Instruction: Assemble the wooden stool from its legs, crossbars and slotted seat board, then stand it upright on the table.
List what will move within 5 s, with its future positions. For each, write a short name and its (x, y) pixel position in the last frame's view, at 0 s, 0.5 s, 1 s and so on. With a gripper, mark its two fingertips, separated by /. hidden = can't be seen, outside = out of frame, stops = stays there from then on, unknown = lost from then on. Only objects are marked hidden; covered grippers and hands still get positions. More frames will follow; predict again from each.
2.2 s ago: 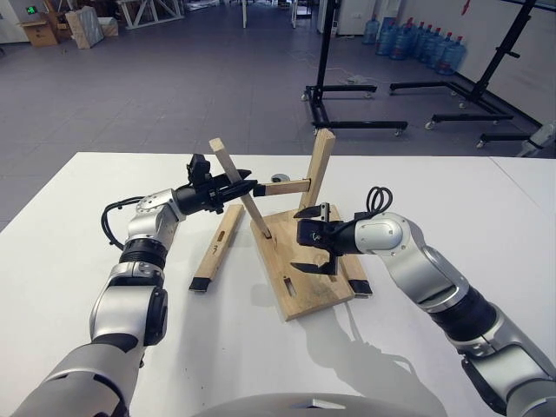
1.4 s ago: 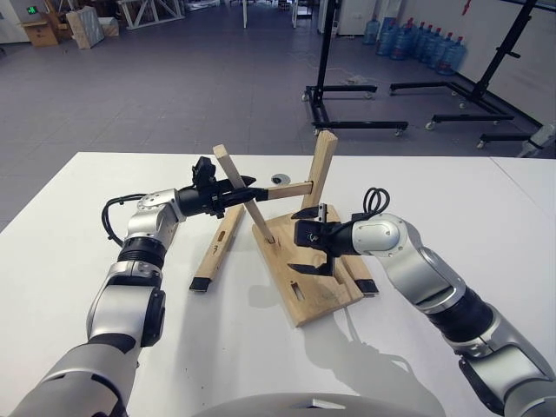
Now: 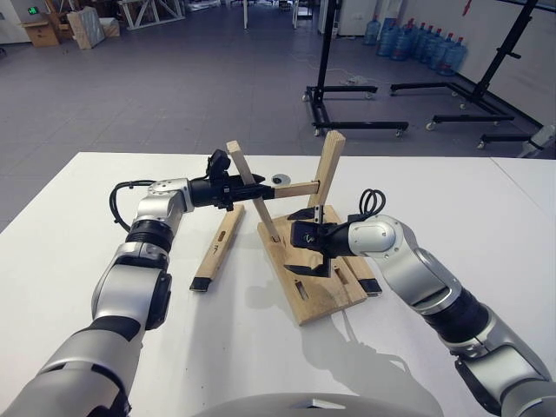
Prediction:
wooden leg marked 1: (255, 194) (258, 194) (260, 194) (263, 196) (265, 198) (270, 195) (274, 194) (274, 197) (277, 196) (276, 195) (272, 195)
wooden leg marked 2: (323, 181) (325, 181) (326, 182) (326, 184) (327, 185) (331, 183) (336, 182) (337, 185) (339, 185) (339, 184) (335, 182)
short wooden crossbar: (291, 190) (292, 191) (293, 191) (294, 193) (294, 195) (299, 193) (304, 193) (305, 196) (307, 195) (306, 195) (302, 194)
left gripper: (272, 189)/(265, 178) (274, 190)/(268, 180) (277, 192)/(271, 181) (279, 195)/(273, 184) (281, 197)/(275, 187) (287, 195)/(282, 184) (290, 195)/(284, 184) (291, 198)/(284, 186) (293, 197)/(286, 186) (292, 197)/(286, 186) (280, 210)/(272, 196)
right gripper: (284, 266)/(287, 218) (282, 217)/(294, 169) (279, 169)/(301, 120) (277, 163)/(300, 118) (277, 182)/(298, 142) (288, 179)/(311, 137) (300, 164)/(326, 119) (296, 178)/(316, 135) (299, 174)/(321, 131) (306, 167)/(331, 124) (302, 170)/(325, 126)

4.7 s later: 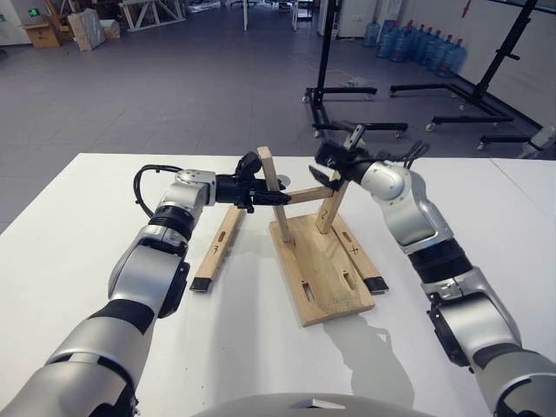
short wooden crossbar: hidden hidden hidden hidden (168, 225) (170, 226) (169, 225) (164, 85) (196, 68) (237, 89) (270, 107)
left gripper: (291, 198)/(285, 187) (273, 218)/(263, 202) (250, 233)/(235, 215) (210, 231)/(186, 223) (178, 229)/(148, 228) (174, 229)/(156, 228) (171, 228)/(160, 227) (166, 103)/(149, 97) (197, 87)/(180, 78) (238, 105)/(223, 94) (271, 119)/(257, 108)
right gripper: (309, 166)/(333, 123) (297, 172)/(319, 129) (295, 174)/(319, 134) (335, 157)/(374, 132) (366, 144)/(416, 131) (361, 145)/(410, 132) (358, 149)/(404, 135) (408, 84)/(434, 78) (375, 59)/(389, 67) (316, 48)/(324, 72) (270, 40)/(273, 72)

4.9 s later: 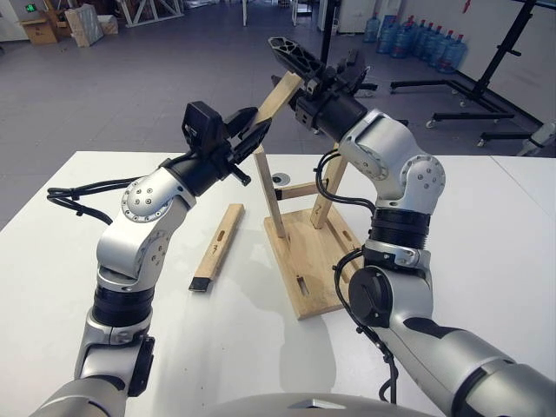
short wooden crossbar: (270, 107) (274, 103) (278, 98) (319, 148) (359, 198) (370, 214) (361, 207) (363, 209) (364, 212) (361, 214) (354, 221)
left gripper: (271, 119)/(257, 108) (272, 121)/(254, 109) (273, 124)/(250, 110) (227, 117)/(184, 110) (182, 109)/(117, 110) (168, 107)/(95, 110) (175, 108)/(102, 110) (178, 109)/(106, 110) (182, 109)/(110, 110) stops
right gripper: (269, 39)/(272, 76) (272, 50)/(276, 73) (275, 63)/(281, 74) (315, 118)/(323, 126) (356, 173)/(365, 179) (367, 192)/(376, 196) (359, 185)/(367, 190) (360, 188)/(369, 192) (361, 190)/(370, 195) (356, 193)/(366, 195) (345, 202)/(354, 201)

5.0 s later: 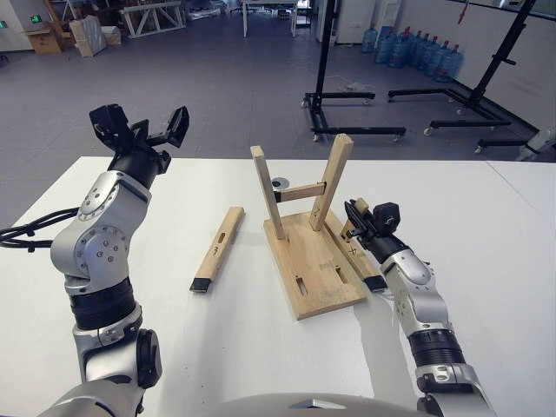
left gripper: (185, 107)/(113, 109) (186, 108)/(114, 110) (187, 110)/(116, 111) (188, 111)/(118, 112) (190, 112)/(119, 112) (191, 113)/(121, 113) (192, 113)/(123, 114) (184, 137)/(118, 139) (201, 155)/(137, 155) (204, 156)/(142, 157) (209, 158)/(148, 158)
right gripper: (345, 202)/(354, 201) (353, 186)/(361, 185) (361, 170)/(368, 170) (366, 154)/(373, 155) (359, 151)/(366, 152) (351, 165)/(358, 166) (357, 141)/(366, 142) (393, 207)/(412, 195) (349, 244)/(385, 228) (347, 253)/(382, 235) (345, 259)/(371, 247)

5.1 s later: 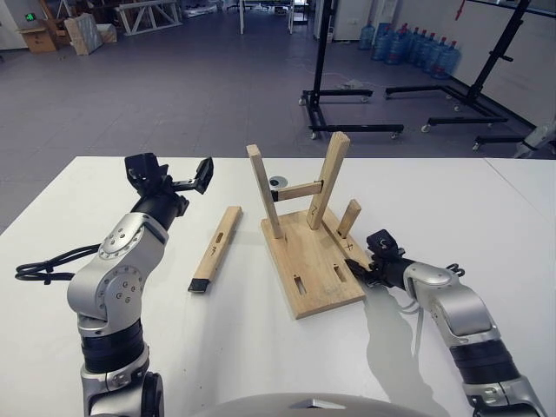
short wooden crossbar: (348, 220) (367, 218) (390, 152) (361, 132) (337, 149) (333, 148) (328, 150) (323, 182) (292, 177) (284, 168) (282, 167)
wooden leg marked 4: (347, 244) (359, 243) (335, 183) (286, 160) (267, 174) (264, 172) (261, 175) (268, 204) (248, 191) (239, 180) (236, 176)
left gripper: (210, 158)/(149, 158) (209, 155)/(147, 156) (241, 155)/(208, 151) (262, 129)/(249, 136) (255, 101)/(264, 124) (262, 109)/(270, 127) (268, 116)/(270, 128) (279, 150)/(270, 151) (261, 149)/(251, 148) (258, 143)/(245, 139) (259, 145)/(246, 137)
right gripper: (345, 260)/(369, 249) (359, 258)/(380, 251) (349, 220)/(366, 204) (305, 211)/(319, 190) (288, 225)/(301, 205) (284, 224)/(298, 205) (281, 226)/(294, 207) (273, 244)/(282, 215) (301, 256)/(311, 225) (330, 265)/(345, 233) (353, 273)/(372, 241)

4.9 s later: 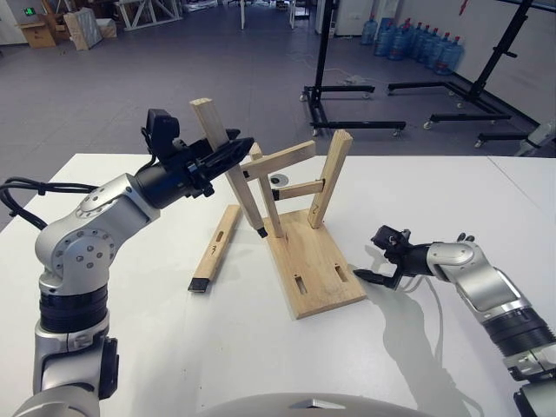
slotted wooden seat board: (310, 260) (303, 260) (298, 260) (298, 260) (299, 261) (301, 263) (294, 264) (283, 264) (275, 264) stops
wooden leg marked 1: (266, 191) (265, 187) (264, 185) (264, 185) (265, 186) (268, 189) (260, 190) (252, 189) stops
wooden leg marked 2: (328, 180) (329, 183) (330, 184) (330, 184) (331, 185) (334, 188) (327, 189) (318, 189) stops
short wooden crossbar: (297, 190) (297, 190) (296, 190) (296, 190) (297, 191) (300, 193) (293, 194) (285, 193) stops
short wooden crossbar: (277, 161) (299, 192) (315, 221) (317, 237) (315, 244) (319, 261) (310, 266) (292, 267) (277, 265) stops
wooden leg marked 4: (232, 171) (252, 196) (269, 221) (273, 238) (271, 244) (275, 258) (263, 264) (243, 262) (228, 256) stops
left gripper: (255, 139)/(241, 131) (277, 172)/(267, 158) (295, 203)/(287, 186) (299, 223)/(291, 205) (297, 237)/(291, 216) (299, 264)/(295, 238) (272, 283)/(270, 249) (238, 281)/(226, 248) (222, 264)/(191, 245) (222, 265)/(193, 254) (217, 263)/(200, 258)
right gripper: (354, 272)/(373, 240) (350, 275)/(370, 244) (348, 276)/(368, 245) (346, 275)/(366, 244) (343, 276)/(363, 245) (340, 279)/(359, 248) (331, 278)/(351, 248) (321, 276)/(342, 247) (317, 272)/(339, 244) (319, 268)/(341, 241) (318, 267)/(341, 240)

